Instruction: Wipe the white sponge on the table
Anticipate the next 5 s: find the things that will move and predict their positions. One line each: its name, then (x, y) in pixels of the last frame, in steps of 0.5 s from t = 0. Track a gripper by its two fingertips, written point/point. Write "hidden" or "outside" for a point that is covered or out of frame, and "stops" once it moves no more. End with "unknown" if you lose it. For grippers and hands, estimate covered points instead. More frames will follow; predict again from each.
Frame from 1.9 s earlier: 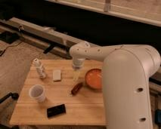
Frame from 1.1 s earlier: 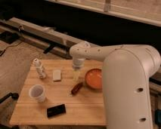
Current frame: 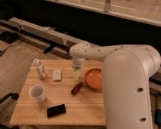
robot's right gripper: (75, 81)/(75, 67) (75, 81)/(75, 67) (70, 81)/(68, 67) (61, 79)/(58, 66) (60, 79)/(56, 67) (60, 79)/(55, 68) (60, 79)/(55, 68) (60, 80)/(53, 70) (58, 79)/(55, 75) (57, 76)/(57, 75) (61, 75)/(61, 74)

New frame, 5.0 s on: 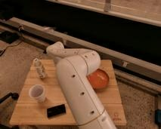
white sponge: hidden (67, 76) (66, 79) (65, 82) (64, 82) hidden hidden hidden hidden hidden hidden
robot's right gripper: (61, 75)/(61, 74) (67, 76)/(67, 75) (67, 81)/(67, 80) (65, 82)/(64, 82) (64, 83)/(63, 82) (55, 82)/(55, 81) (51, 81)/(51, 80) (55, 77)/(55, 76) (57, 77)/(56, 76) (60, 76)/(59, 76) (71, 78)/(71, 77)

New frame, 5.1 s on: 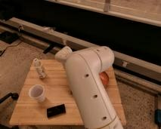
robot's right gripper: (72, 78)/(72, 77) (75, 81)/(74, 80) (71, 84)/(71, 84) stops

